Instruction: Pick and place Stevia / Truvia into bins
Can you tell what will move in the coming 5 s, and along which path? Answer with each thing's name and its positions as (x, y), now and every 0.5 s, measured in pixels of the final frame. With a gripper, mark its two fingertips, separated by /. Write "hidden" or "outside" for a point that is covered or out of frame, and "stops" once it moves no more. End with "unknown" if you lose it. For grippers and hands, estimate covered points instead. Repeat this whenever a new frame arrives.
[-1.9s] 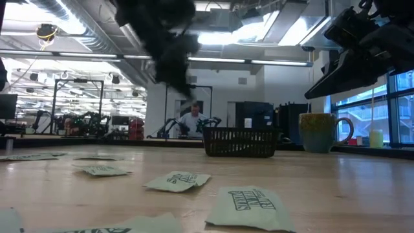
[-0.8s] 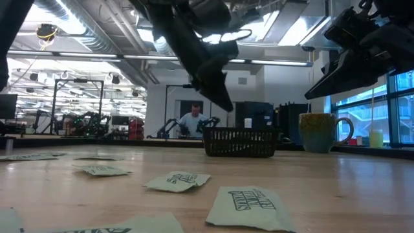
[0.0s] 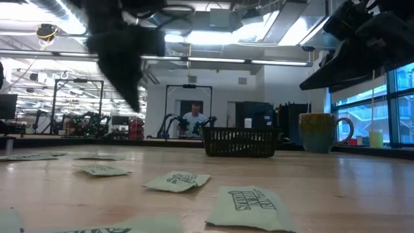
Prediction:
green stevia packet: (52, 155) (52, 155) (52, 155) (52, 155) (52, 155) (52, 155) (52, 155) (52, 155) (52, 155) (65, 150) (132, 125)
green stevia packet: (28, 157) (28, 157) (28, 157) (28, 157) (28, 157) (28, 157) (28, 157) (28, 157) (28, 157) (29, 157) (37, 158)
robot's left gripper: (138, 114)/(137, 113) (118, 151)/(116, 152) (113, 164)/(113, 164) (217, 80)/(217, 80) (228, 123)/(228, 123) (222, 115)/(223, 115) (143, 101)/(143, 101) (57, 136)/(59, 137) (56, 147)/(59, 148) (41, 160)/(42, 161) (110, 132)/(110, 132)

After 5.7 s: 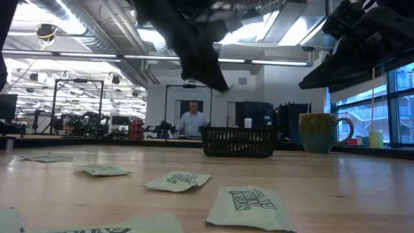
green stevia packet: (226, 91) (226, 125) hidden hidden hidden hidden hidden hidden hidden hidden hidden
green stevia packet: (49, 159) (49, 159) (49, 159) (49, 159) (49, 158) (50, 158) (50, 158) (150, 117) (229, 90) (225, 122) hidden
robot's left gripper: (227, 93)/(227, 93) (228, 125)/(228, 125) (202, 100)/(204, 99) (136, 92)/(135, 91) (57, 135)/(57, 136) (51, 161)/(52, 162) (56, 158)/(56, 158) (197, 84)/(197, 84) (229, 93)/(229, 93) (226, 123)/(226, 123) (227, 113)/(227, 113)
robot's right gripper: (303, 81)/(300, 86) (304, 82)/(300, 86) (305, 85)/(301, 89) (305, 87)/(301, 91) (305, 87)/(301, 91) (305, 87)/(301, 91) (305, 87)/(301, 91) (305, 87)/(301, 91) (307, 91)/(303, 95) (307, 105)/(303, 107) (304, 101)/(300, 103)

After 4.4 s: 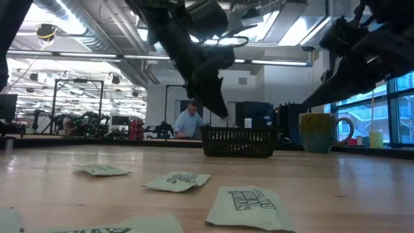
robot's left gripper: (227, 119)/(227, 119) (226, 118)/(226, 118) (226, 110)/(227, 110) (147, 94)/(147, 92) (43, 81)/(46, 81) outside outside outside outside outside outside

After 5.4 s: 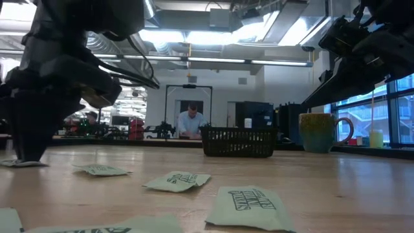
green stevia packet: (21, 163) (103, 133) (175, 111) (208, 118) (228, 122) hidden hidden hidden hidden hidden hidden
green stevia packet: (250, 208) (250, 208) (250, 208) (250, 208) (250, 208) (250, 208) (250, 208) (250, 208) (247, 208) (239, 197) (238, 162)
robot's left gripper: (26, 176)/(29, 177) (35, 173)/(36, 173) (210, 94)/(210, 94) (231, 116)/(231, 116) (227, 119)/(229, 119) (210, 85)/(210, 84) (193, 48)/(193, 47) (191, 52)/(192, 50) stops
robot's right gripper: (307, 104)/(302, 106) (307, 104)/(302, 106) (305, 102)/(301, 105) (304, 101)/(301, 104) (302, 97)/(299, 101) (300, 33)/(288, 42) (249, 61)/(231, 66) (260, 168)/(231, 158) (270, 194)/(241, 182) (258, 219)/(252, 216) (266, 100)/(266, 100)

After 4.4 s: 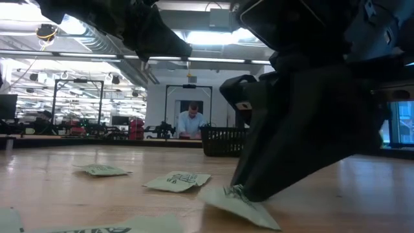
green stevia packet: (239, 205) (238, 169) (238, 133) (237, 112) hidden hidden hidden hidden hidden hidden hidden
green stevia packet: (178, 181) (178, 181) (178, 181) (178, 181) (178, 181) (178, 181) (178, 181) (178, 181) (178, 181) (164, 180) (159, 181)
robot's left gripper: (191, 54)/(191, 52) (190, 54)/(191, 53) (188, 59)/(188, 58) (186, 64)/(186, 63) (184, 66)/(184, 65) stops
robot's right gripper: (261, 221)/(250, 214) (268, 115)/(268, 115) (248, 98)/(247, 98) (244, 120)/(244, 120) (247, 134)/(247, 134) (242, 106)/(243, 105) (243, 52)/(238, 57) (200, 75)/(193, 77) (195, 155)/(186, 152) (189, 204)/(185, 201) (187, 204)/(184, 202)

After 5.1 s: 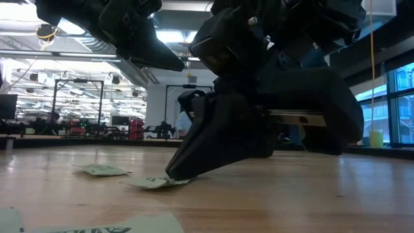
green stevia packet: (158, 182) (160, 181) (168, 179) (182, 167) (229, 134) (235, 124) (238, 128) hidden hidden hidden hidden
robot's right gripper: (188, 205)/(184, 202) (192, 208)/(182, 200) (197, 211)/(191, 207) (193, 207)/(192, 206) (239, 120)/(239, 120) (243, 92)/(243, 92) (245, 133)/(245, 133) (245, 134)/(245, 134) (242, 133)/(242, 132) (242, 133)/(242, 132) (238, 131)/(238, 130)

